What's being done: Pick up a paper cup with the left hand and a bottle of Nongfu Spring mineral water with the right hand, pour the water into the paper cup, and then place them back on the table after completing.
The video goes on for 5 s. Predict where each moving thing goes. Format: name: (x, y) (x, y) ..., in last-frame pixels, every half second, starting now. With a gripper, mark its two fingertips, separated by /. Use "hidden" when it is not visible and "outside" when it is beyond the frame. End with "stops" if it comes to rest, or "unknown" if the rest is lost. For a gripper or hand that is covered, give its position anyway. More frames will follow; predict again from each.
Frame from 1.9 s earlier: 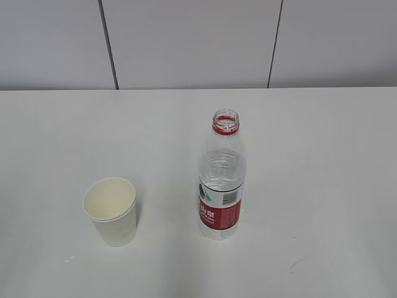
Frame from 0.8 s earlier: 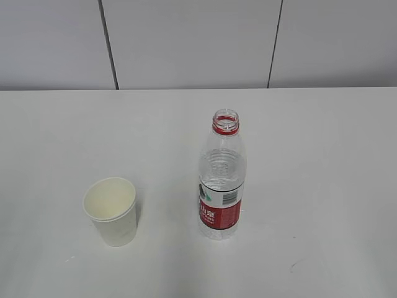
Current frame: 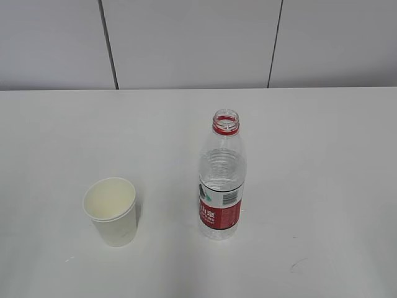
robot's left gripper: outside outside outside outside outside outside outside outside outside outside/(2, 132) outside/(5, 132)

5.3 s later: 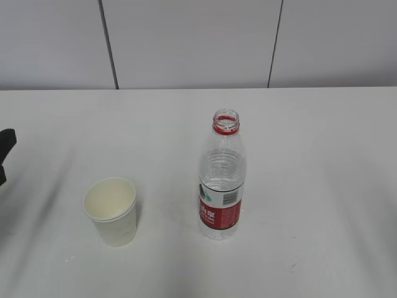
white paper cup: (112, 211) (112, 211) (112, 211) (112, 211) (112, 211) (112, 210) (113, 210) (115, 210) (121, 211) stops
robot's left gripper: outside/(5, 132) outside/(5, 132) outside/(17, 142) (10, 185)/(38, 196) (44, 222)/(66, 238) (71, 247)/(87, 267) (88, 221)/(103, 242) (112, 213)/(124, 235) (119, 212)/(130, 231) (119, 212)/(129, 229) (119, 212)/(129, 228)
robot's right gripper: outside outside (356, 126)/outside (317, 165)/(349, 141) (292, 197)/(318, 171) (283, 213)/(306, 187) (282, 215)/(305, 187) (282, 215)/(304, 187) (280, 217)/(302, 189) (255, 210)/(270, 180) (235, 221)/(246, 190)

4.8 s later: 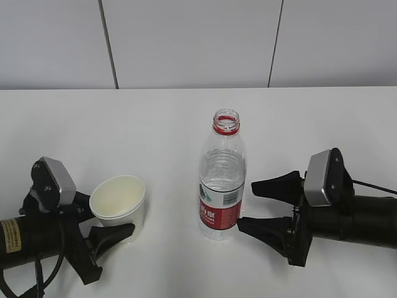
white paper cup: (119, 209) (119, 209) (118, 207) (117, 206) (115, 204) (114, 198) (123, 172) (136, 161) (142, 161) (145, 154) (151, 147)
clear water bottle with red label: (222, 178) (216, 180) (212, 175) (213, 171) (213, 168) (216, 158) (213, 144) (211, 121) (206, 105) (201, 92) (200, 84)
robot's left gripper: (119, 211)/(129, 228) (119, 212)/(129, 228) (117, 210)/(128, 226) (117, 210)/(128, 225) (115, 209)/(127, 222) (115, 204)/(127, 216) (125, 178)/(136, 189) (140, 166)/(149, 178) (142, 166)/(150, 177) (144, 157)/(153, 169) (155, 151)/(163, 164)
robot's right gripper: (242, 222)/(253, 191) (211, 218)/(220, 186) (207, 208)/(219, 179) (205, 202)/(218, 171) (207, 197)/(217, 174) (209, 186)/(220, 165) (207, 171)/(218, 152) (209, 147)/(220, 128) (209, 127)/(218, 105) (210, 114)/(213, 89) (207, 96)/(208, 69)

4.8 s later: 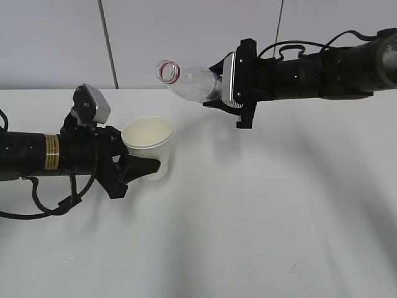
white paper cup: (148, 147) (155, 147) (160, 148) (162, 150) (164, 154) (165, 156) stops
clear water bottle with red label: (200, 84) (200, 85) (199, 78) (198, 68) (198, 67) (198, 68) (198, 70) stops
robot's left gripper: (148, 151)/(156, 164) (160, 152)/(168, 166) (160, 151)/(169, 163) (163, 156)/(170, 169) (164, 156)/(171, 170) (166, 159)/(172, 173) (168, 161)/(175, 174) stops
robot's right gripper: (208, 100)/(209, 74) (208, 97)/(207, 70) (210, 92)/(206, 66) (209, 77)/(205, 51) (209, 74)/(204, 47) stops

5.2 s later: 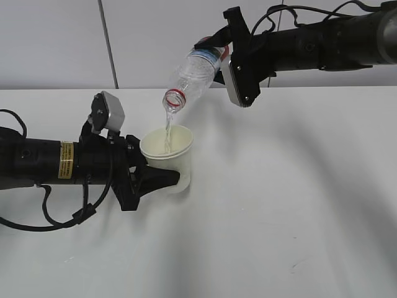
white paper cup: (167, 158) (167, 159) (167, 159) (165, 156) (161, 151) (158, 145) (160, 149) (162, 153) (163, 157) (166, 160) (167, 161)
clear water bottle with red label: (198, 73) (198, 73) (198, 73) (198, 66) (197, 56) (197, 46) (210, 55) (224, 65) (224, 78) (222, 87) (220, 90)
robot's left gripper: (169, 162)/(175, 176) (168, 163)/(174, 177) (168, 163)/(174, 177) (168, 163)/(174, 177) (167, 156)/(174, 169) (157, 148)/(167, 160) (157, 147)/(167, 158) (164, 156)/(172, 168) (160, 154)/(170, 167) (165, 163)/(175, 177) (158, 160)/(172, 178)
robot's right gripper: (209, 72)/(201, 48) (209, 72)/(201, 48) (209, 72)/(201, 48) (209, 72)/(201, 48) (207, 77)/(204, 50) (201, 77)/(209, 56) (205, 82)/(217, 68) (219, 92)/(232, 79) (215, 108)/(227, 95) (213, 114)/(225, 101) (213, 113)/(224, 100)

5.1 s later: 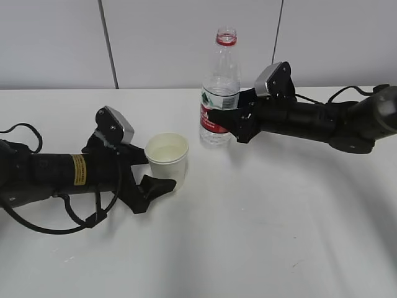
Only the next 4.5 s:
clear water bottle with red label: (220, 90) (219, 102) stops
robot's left gripper: (157, 163)/(171, 181) (142, 171)/(156, 187) (136, 171)/(150, 187) (105, 159)/(121, 174) (54, 140)/(76, 150) outside/(20, 128) outside/(12, 138) outside/(11, 128) outside outside
robot's right gripper: (213, 114)/(224, 100) (212, 125)/(223, 111) (211, 131)/(225, 111) (246, 129)/(258, 112) (278, 106)/(295, 95) (326, 92)/(349, 88) (352, 99)/(378, 97) (383, 89)/outside (381, 98)/outside (374, 76)/outside

